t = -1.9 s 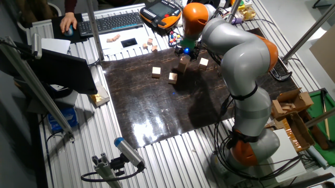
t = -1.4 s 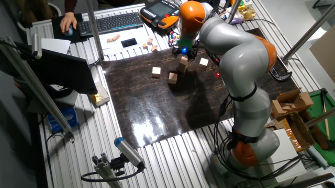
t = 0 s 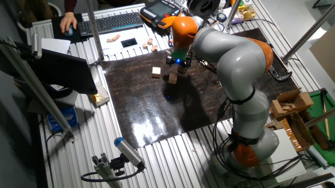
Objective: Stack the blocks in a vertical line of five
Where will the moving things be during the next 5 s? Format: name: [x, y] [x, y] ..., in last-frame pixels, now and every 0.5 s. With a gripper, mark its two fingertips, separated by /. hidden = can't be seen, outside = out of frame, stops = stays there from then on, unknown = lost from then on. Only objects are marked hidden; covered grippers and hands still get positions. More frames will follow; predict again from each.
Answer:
gripper: [170, 66]/[181, 68] [170, 66]/[181, 68] [170, 65]/[181, 69] [170, 65]/[181, 69] [167, 69]/[179, 73] [167, 72]/[179, 75] [166, 74]/[178, 77] [167, 76]/[178, 78] [167, 76]/[177, 78] [168, 77]/[176, 78] [169, 70]/[177, 72]

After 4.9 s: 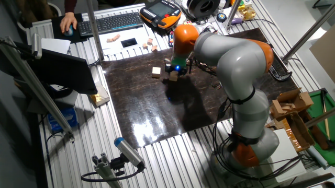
wooden cube: [174, 76] [174, 68] [174, 66] [174, 66] [174, 66] [174, 66] [176, 64] [181, 60] [182, 59] stops
gripper: [169, 73]/[177, 75] [169, 67]/[178, 69] [170, 64]/[178, 67] [170, 64]/[178, 67] [170, 64]/[178, 67] [170, 64]/[178, 67] [172, 63]/[180, 66] [177, 57]/[185, 60] [179, 56]/[186, 59] stops

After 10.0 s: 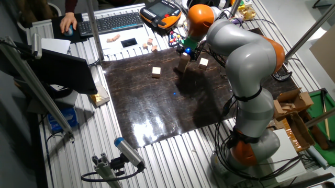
gripper: [180, 55]/[189, 60] [180, 53]/[191, 58] [177, 50]/[188, 55] [171, 50]/[183, 55] [164, 57]/[174, 60] [156, 62]/[166, 65] [151, 67]/[163, 68] [151, 68]/[163, 70] stops

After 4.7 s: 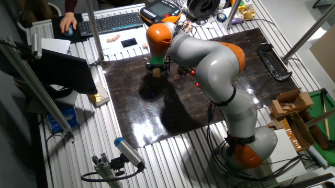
wooden cube: [157, 72] [162, 67] [168, 61] [174, 56] [178, 53] [181, 51] [181, 51] [181, 51] [182, 51] [185, 51] [185, 51]
gripper: [152, 71]/[160, 71] [155, 67]/[163, 68] [163, 60]/[172, 62] [171, 54]/[180, 56] [176, 50]/[185, 52] [177, 50]/[185, 52] [177, 50]/[185, 52] [177, 50]/[185, 52] [177, 50]/[185, 52] [181, 49]/[189, 52] [181, 49]/[189, 53]

